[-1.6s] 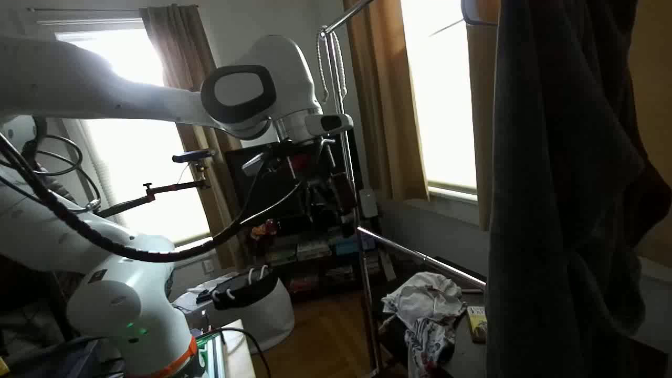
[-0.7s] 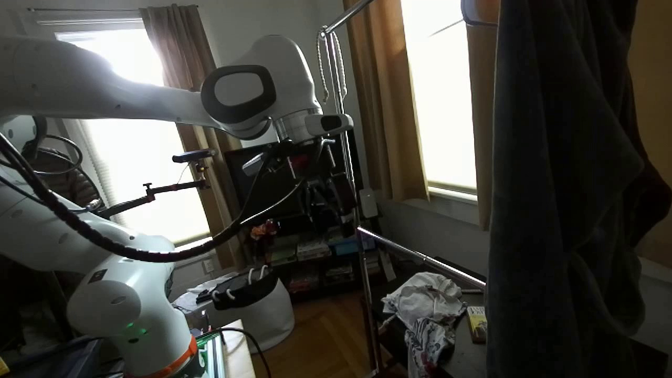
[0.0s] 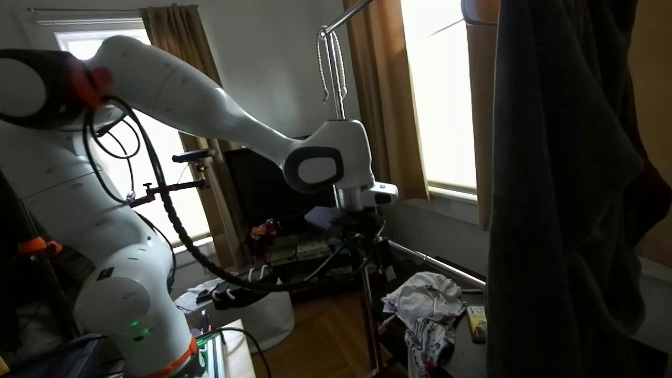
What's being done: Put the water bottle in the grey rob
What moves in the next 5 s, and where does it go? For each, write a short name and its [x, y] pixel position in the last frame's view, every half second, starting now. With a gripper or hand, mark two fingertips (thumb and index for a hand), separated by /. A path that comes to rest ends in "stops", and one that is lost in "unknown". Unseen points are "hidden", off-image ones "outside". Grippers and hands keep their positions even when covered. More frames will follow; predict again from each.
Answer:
operator's hand: outside outside outside outside outside outside outside outside [7, 225]/[11, 238] [24, 233]/[31, 247] [32, 243]/[38, 257]
gripper: [382, 281]/[358, 267] [381, 308]/[360, 290] [408, 294]/[385, 280] [406, 310]/[390, 291] [412, 373]/[395, 348] outside/[397, 374] [431, 365]/[414, 343] [447, 368]/[429, 342] [462, 362]/[438, 337] [474, 323]/[448, 306] [489, 326]/[463, 308]

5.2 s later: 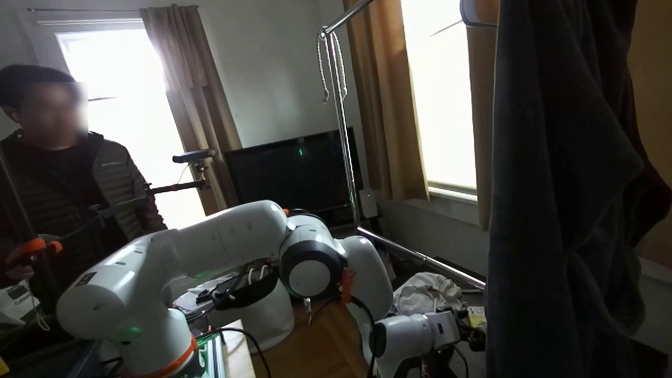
operator's hand: [35, 247]/[40, 260] [37, 254]/[42, 267] [39, 261]/[43, 274] [41, 264]/[45, 278] [44, 265]/[48, 280] [46, 266]/[50, 282] [45, 266]/[49, 282] [43, 266]/[47, 282] [37, 254]/[40, 269] [35, 246]/[39, 261] [52, 254]/[56, 268]
gripper: [491, 332]/[466, 313] [502, 344]/[478, 321] [512, 352]/[488, 325] [523, 360]/[499, 332] [515, 355]/[493, 330] [517, 350]/[500, 331] [521, 353]/[503, 333] [518, 350]/[508, 339] [512, 347]/[512, 346] [502, 355]/[489, 340] [513, 355]/[490, 331]

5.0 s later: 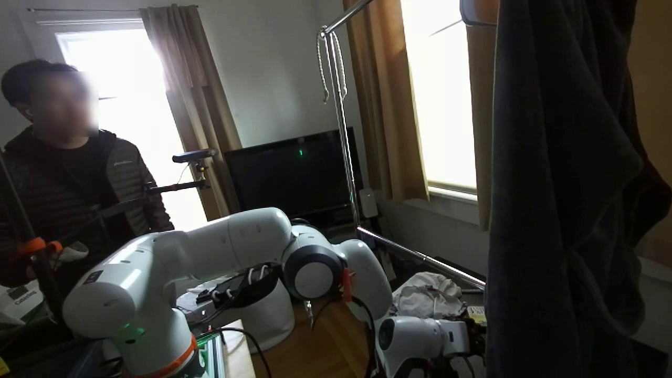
operator's hand: [52, 254]/[56, 268] [75, 262]/[76, 276] [84, 267]/[83, 281] [87, 268]/[86, 281] [85, 265]/[83, 278] [67, 251]/[68, 265] [54, 252]/[57, 265] [29, 247]/[32, 261] [37, 241]/[40, 254] [43, 244]/[46, 257] [32, 259]/[35, 273]
gripper: [513, 355]/[490, 331] [519, 342]/[494, 320] [525, 340]/[500, 319] [524, 339]/[503, 322] [518, 332]/[512, 328] [515, 330]/[514, 329] [511, 332]/[507, 329] [522, 341]/[504, 325] [527, 345]/[504, 326] [515, 337]/[494, 322] [519, 342]/[498, 327]

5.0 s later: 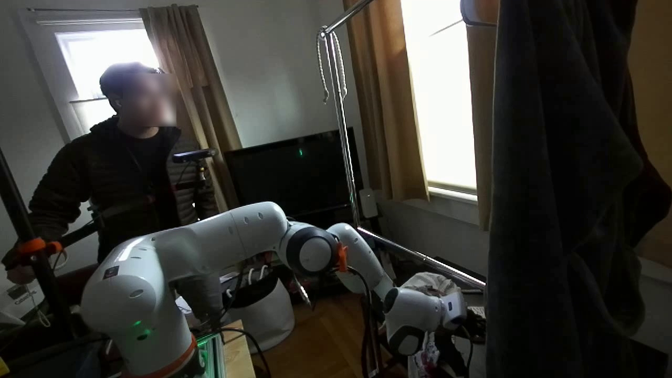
operator's hand: [32, 259]/[35, 273] [36, 269]/[39, 283] [40, 279]/[43, 293] [41, 279]/[45, 293] [45, 279]/[49, 293] [26, 249]/[29, 262] outside outside outside outside outside
gripper: [519, 342]/[498, 327] [530, 339]/[509, 326] [522, 343]/[503, 331] [523, 347]/[506, 337] [523, 345]/[511, 337] [519, 340]/[510, 334] [498, 337]/[489, 331] [484, 343]/[476, 337] [484, 334]/[476, 330] [466, 306]/[458, 303] [459, 297]/[451, 295]

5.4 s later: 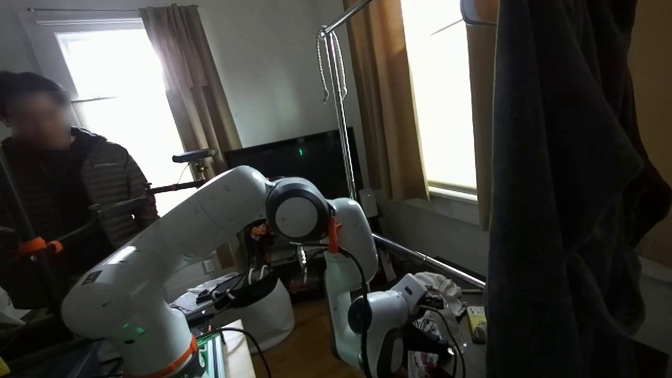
clear plastic water bottle: [456, 327] [448, 320] [441, 314] [434, 307] [441, 287] [448, 267] [456, 249] [464, 235] [471, 220] [485, 220] [498, 225]
grey robe: [567, 194] [567, 194] [567, 194] [567, 194] [567, 194] [567, 194] [567, 194] [568, 194] [569, 194] [577, 194] [587, 194]
gripper: [439, 300]/[430, 300] [416, 287]/[407, 290] [420, 286]/[410, 286] [419, 274]/[410, 271] [423, 235]/[414, 234] [425, 231]/[417, 231] [440, 199]/[432, 201] [426, 144]/[421, 150] [442, 166]/[435, 170] [457, 157]/[451, 162] [463, 178]/[456, 183]

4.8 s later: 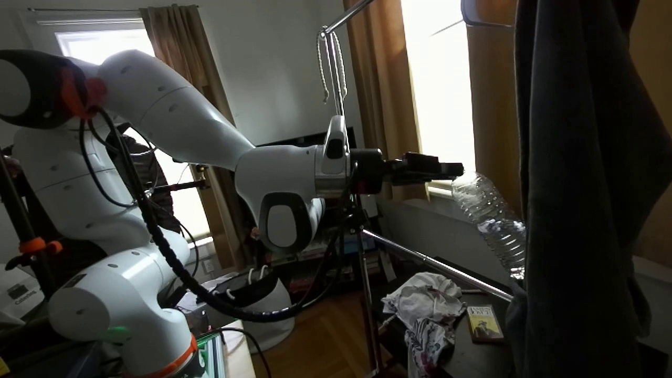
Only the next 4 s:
clear plastic water bottle: [495, 224] [503, 228] [499, 227] [491, 229] [507, 248] [535, 265] [535, 276] [528, 285] [522, 293]
grey robe: [584, 194] [591, 194] [590, 194] [584, 194] [592, 194] [602, 193] [598, 192] [591, 192] [585, 192]
operator's hand: [13, 160]/[17, 171] [9, 139]/[13, 151] [8, 144]/[12, 156] [8, 166]/[12, 178] [12, 181]/[15, 194] [5, 184]/[8, 197] [8, 175]/[11, 187] [13, 163]/[17, 173] [18, 152]/[22, 162]
gripper: [460, 167]/[453, 172] [470, 177]/[462, 182] [440, 157]/[437, 167] [441, 170]/[437, 180] [465, 196]/[459, 205] [508, 218]/[497, 223] [531, 229]/[519, 228] [535, 251]/[517, 245] [491, 178]/[461, 184]

